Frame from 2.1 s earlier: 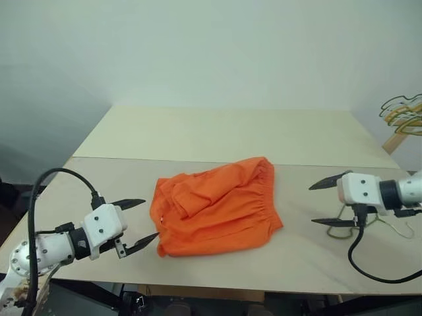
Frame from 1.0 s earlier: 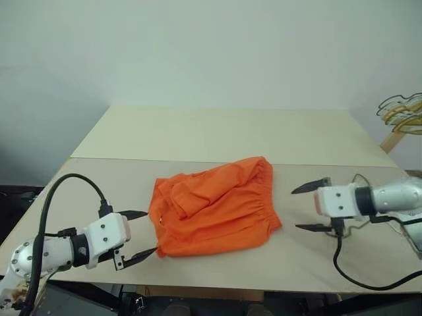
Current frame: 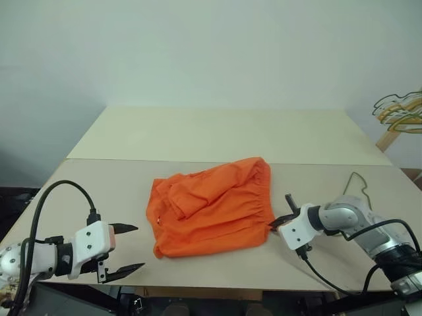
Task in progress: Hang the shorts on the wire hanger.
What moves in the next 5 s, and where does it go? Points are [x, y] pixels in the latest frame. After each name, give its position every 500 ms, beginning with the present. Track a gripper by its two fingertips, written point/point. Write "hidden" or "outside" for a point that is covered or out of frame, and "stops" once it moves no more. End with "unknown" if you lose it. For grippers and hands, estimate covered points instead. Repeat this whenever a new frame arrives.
orange shorts: [212, 211] [208, 211] [209, 210] [207, 211] [207, 218] [201, 187] [200, 192] [204, 217] [205, 222] stops
green wire hanger: [356, 210] [352, 208] [352, 208] [352, 208] [349, 206] [340, 199] [338, 198] [344, 199] [344, 200] [342, 198] [338, 195]
left gripper: [138, 228]/[145, 263] [161, 230]/[164, 264] [157, 239]/[161, 253] [141, 245]/[142, 249] [137, 239]/[137, 244] [136, 212]/[137, 217] [139, 235]/[140, 240] [143, 279]/[143, 289] [146, 264]/[147, 295] [152, 202]/[163, 241] [170, 201]/[182, 239]
right gripper: [268, 224]/[270, 229] [264, 222]/[266, 226] [263, 223]/[265, 228] [267, 226]/[268, 231] [271, 232]/[272, 237] [266, 190]/[267, 195] [263, 194]/[265, 199] [279, 233]/[284, 241] [289, 222]/[296, 240] [315, 173]/[299, 183] [335, 184]/[307, 188]

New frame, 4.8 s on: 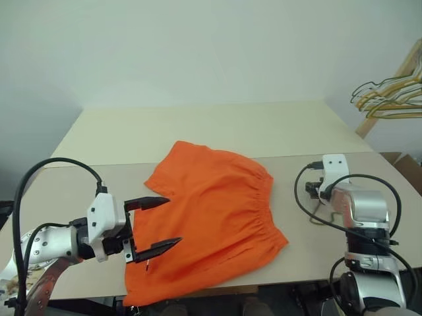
green wire hanger: [338, 195] [337, 194] [337, 194] [334, 193] [332, 192] [318, 174] [262, 132] [222, 127] [217, 129] [207, 127] [199, 120]
left gripper: [170, 200]/[183, 238] [169, 202]/[181, 240] [170, 203]/[181, 241] [172, 205]/[183, 243] [172, 205]/[183, 244] [169, 186]/[185, 219] [170, 139]/[191, 146] [184, 128]/[204, 127] [195, 127]/[202, 127] [189, 122]/[192, 123] [170, 115]/[173, 117]
right gripper: [336, 182]/[309, 186] [333, 186]/[305, 191] [332, 183]/[310, 186] [325, 188]/[311, 191] [321, 189]/[315, 191] [311, 180]/[307, 181] [263, 155]/[259, 157] [231, 160]/[228, 162] [225, 163]/[223, 166] [237, 161]/[224, 180] [253, 182]/[251, 199]

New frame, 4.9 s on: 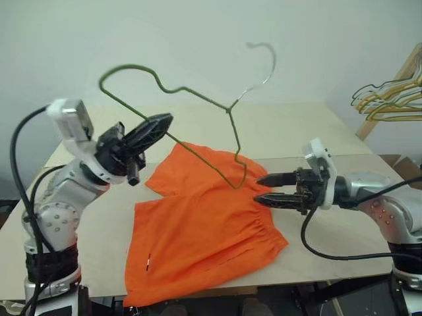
green wire hanger: [196, 120] [207, 123] [213, 126] [240, 134] [272, 144] [315, 204] [320, 218] [313, 222] [297, 213] [280, 201] [278, 188]
left gripper: [169, 114]/[173, 117] [172, 118]/[175, 120] [178, 121]/[182, 123] [186, 150]/[193, 162] [193, 185]/[205, 211] [201, 200]/[208, 231] [199, 205]/[205, 237] [196, 207]/[203, 239] stops
right gripper: [256, 182]/[253, 199] [243, 184]/[245, 199] [241, 190]/[241, 202] [258, 197]/[258, 204] [280, 204]/[280, 207] [328, 253]/[328, 256] [336, 264]/[335, 267] [332, 269]/[331, 272] [318, 256]/[317, 259] [299, 240]/[299, 243] [290, 224]/[290, 227]

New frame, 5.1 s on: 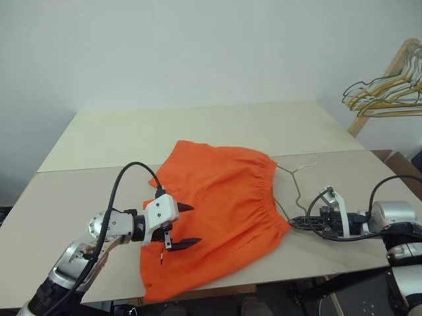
orange shorts: [211, 216] [209, 209] [202, 210] [198, 216] [193, 221] [192, 223] [184, 218] [181, 218] [185, 216] [190, 214] [193, 218]
green wire hanger: [278, 186] [268, 162] [251, 153] [239, 160] [227, 167] [222, 169] [210, 152] [208, 147] [203, 147] [199, 148] [195, 157]
left gripper: [194, 209]/[202, 239] [201, 174]/[209, 207] [208, 98]/[215, 133] [206, 127]/[211, 148] [205, 156]/[207, 163] [202, 161]/[204, 165] [190, 148]/[193, 152] [188, 144]/[191, 148] [183, 145]/[186, 149] [178, 146]/[181, 150] [174, 155]/[177, 159]
right gripper: [288, 221]/[288, 224] [281, 205]/[281, 208] [272, 193]/[272, 196] [267, 193]/[266, 196] [261, 192]/[260, 196] [257, 183]/[255, 194] [284, 191]/[274, 204] [254, 188]/[242, 197] [251, 187]/[244, 193] [251, 186]/[249, 190] [254, 186]/[253, 189]

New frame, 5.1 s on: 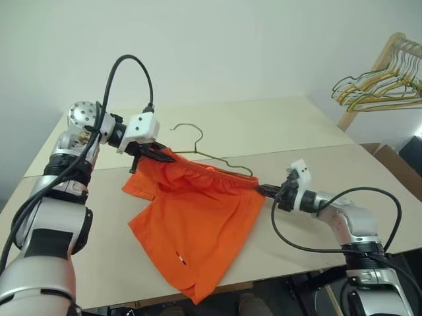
orange shorts: [194, 219] [196, 215] [198, 220] [210, 207] [216, 200] [219, 202] [222, 204] [228, 209] [233, 204] [249, 191] [269, 165]
green wire hanger: [194, 159] [196, 153] [193, 168] [199, 157] [204, 151] [208, 152] [212, 153] [216, 156] [222, 147] [242, 129] [291, 90]
left gripper: [173, 157]/[176, 161] [175, 153]/[178, 157] [169, 164]/[171, 168] [175, 155]/[177, 159] [181, 151]/[183, 154] [186, 153]/[188, 156] [191, 154]/[193, 158] [193, 157]/[196, 161] [189, 139]/[191, 161] [171, 101]/[181, 132] [174, 99]/[190, 130]
right gripper: [255, 186]/[254, 189] [258, 186]/[256, 188] [258, 186]/[257, 189] [259, 158]/[258, 162] [253, 149]/[251, 155] [252, 150]/[249, 159] [251, 151]/[246, 164] [253, 153]/[247, 169] [256, 157]/[253, 162] [276, 147]/[274, 151] [310, 124]/[308, 128]

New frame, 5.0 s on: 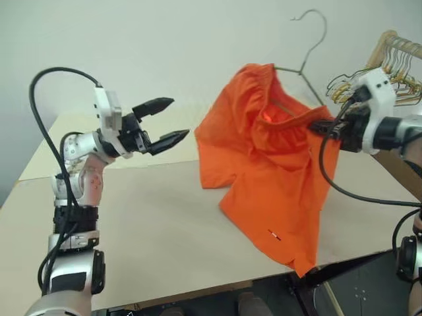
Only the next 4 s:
orange shorts: [269, 165] [306, 182] [367, 182] [389, 186] [390, 188] [392, 190] [391, 188] [388, 188] [396, 193]
green wire hanger: [291, 90] [353, 120] [417, 122] hidden hidden hidden hidden hidden hidden
left gripper: [174, 99]/[190, 130] [193, 113]/[211, 144] [214, 118]/[230, 150] [218, 124]/[235, 157] [220, 123]/[237, 157] [221, 126]/[238, 160] [221, 126]/[239, 160] [220, 125]/[237, 159] [187, 134]/[208, 161]
right gripper: [310, 124]/[308, 128] [359, 151]/[358, 155] [411, 145]/[410, 149] outside outside outside outside outside [321, 101]/[296, 115]

